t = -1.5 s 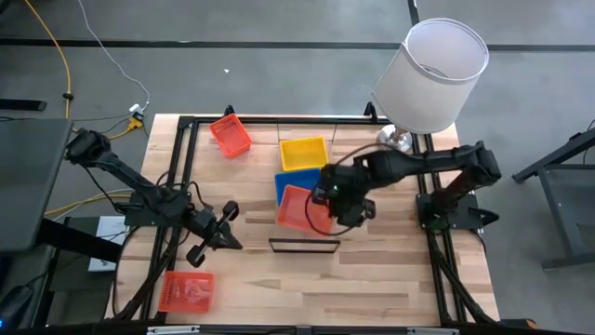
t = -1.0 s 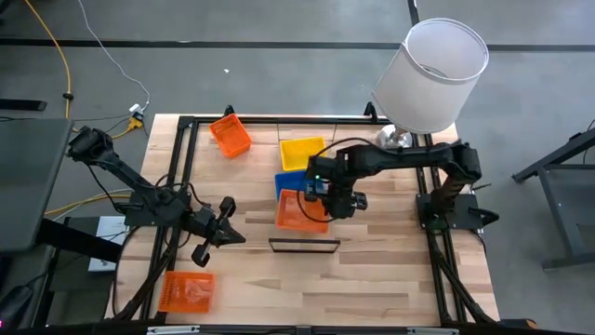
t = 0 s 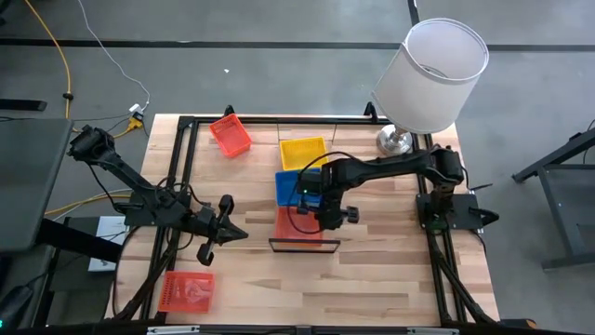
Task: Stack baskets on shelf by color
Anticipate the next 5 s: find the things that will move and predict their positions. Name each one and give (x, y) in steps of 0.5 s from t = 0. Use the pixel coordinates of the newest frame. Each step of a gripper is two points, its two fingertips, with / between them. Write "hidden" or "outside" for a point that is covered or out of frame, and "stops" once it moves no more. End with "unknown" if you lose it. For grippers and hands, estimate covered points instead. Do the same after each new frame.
robot's left gripper: (248, 237)/(248, 237) (248, 236)/(248, 236) (248, 236)/(248, 236) (251, 228)/(251, 228) (263, 209)/(263, 209) (266, 204)/(266, 204) (270, 214)/(270, 214) (269, 229)/(269, 229) stops
robot's right gripper: (322, 230)/(322, 230) (320, 227)/(320, 227) (319, 228)/(314, 225) (326, 215)/(320, 210) (346, 205)/(346, 205) (343, 200)/(343, 200) (338, 184)/(338, 184) (343, 172)/(343, 172) stops

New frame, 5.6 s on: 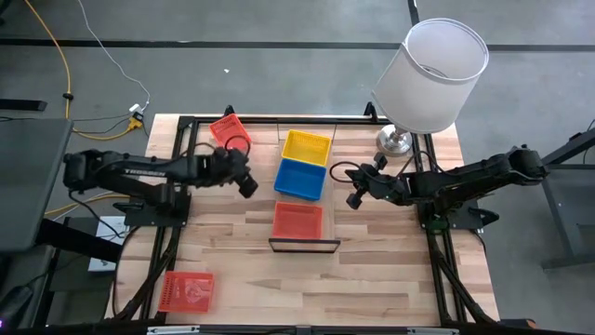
red plastic basket: (230, 135) (230, 135) (230, 136) (230, 138) (232, 131) (262, 181) (284, 207) (292, 210) (300, 224) stops
robot's left gripper: (249, 169)/(250, 170) (240, 150)/(247, 157) (231, 145)/(240, 153) (233, 151)/(236, 154) (239, 148)/(239, 148) (254, 203)/(254, 203) (263, 206)/(263, 206) (270, 211)/(270, 211) (278, 228)/(277, 227) (279, 222)/(276, 222) (266, 210)/(263, 212)
robot's right gripper: (345, 172)/(345, 172) (345, 172)/(345, 172) (344, 174)/(344, 174) (343, 175)/(343, 175) (343, 175)/(343, 175) (345, 169)/(345, 169) (343, 172)/(343, 172) (343, 173)/(343, 173) (343, 174)/(343, 174) (343, 174)/(343, 174) (337, 186)/(337, 186)

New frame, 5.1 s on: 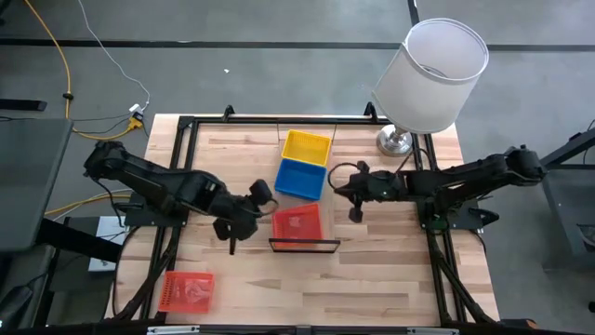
red plastic basket: (186, 291) (186, 291) (186, 291) (186, 291) (186, 291) (186, 291) (186, 291) (186, 291) (186, 291) (188, 291) (198, 289)
robot's left gripper: (263, 214)/(262, 215) (265, 225)/(265, 225) (264, 233)/(264, 233) (275, 231)/(275, 231) (278, 228)/(278, 228) (278, 226)/(278, 226) (254, 227)/(254, 227) (221, 257)/(219, 264) (200, 271)/(198, 282) (198, 267)/(196, 278) (191, 273)/(191, 278)
robot's right gripper: (334, 191)/(334, 191) (330, 219)/(330, 219) (325, 222)/(325, 222) (321, 227)/(321, 227) (324, 220)/(324, 220) (328, 217)/(328, 217) stops

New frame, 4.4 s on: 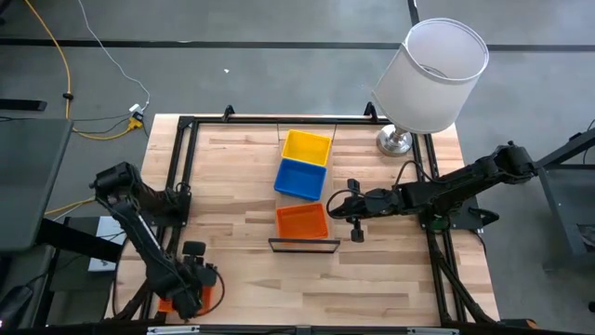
red plastic basket: (186, 291) (196, 289) (206, 288) (251, 248) (299, 207) (299, 213) (299, 219) stops
robot's left gripper: (199, 269)/(197, 280) (193, 271)/(191, 279) (209, 269)/(209, 269) (251, 228)/(251, 228) (291, 190)/(291, 190) (296, 196)/(296, 196) (296, 203)/(296, 203) (299, 206)/(299, 207) (296, 192)/(296, 202) (293, 191)/(293, 191) (258, 191)/(258, 191)
robot's right gripper: (329, 214)/(329, 214) (329, 214)/(329, 214) (329, 214)/(329, 214) (329, 214)/(329, 214) (346, 192)/(346, 192) (351, 196)/(351, 196) (350, 198)/(350, 198) (350, 198)/(350, 198) (350, 199)/(350, 199) (354, 205)/(354, 205) (348, 207)/(348, 207)

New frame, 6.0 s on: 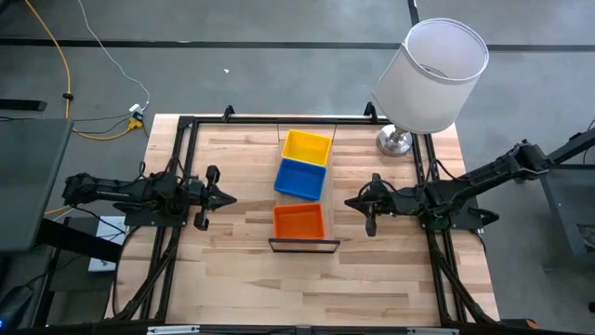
robot's right gripper: (345, 202)/(345, 202) (355, 198)/(355, 198) (363, 195)/(363, 195) (364, 196)/(364, 196) (371, 193)/(371, 193) stops

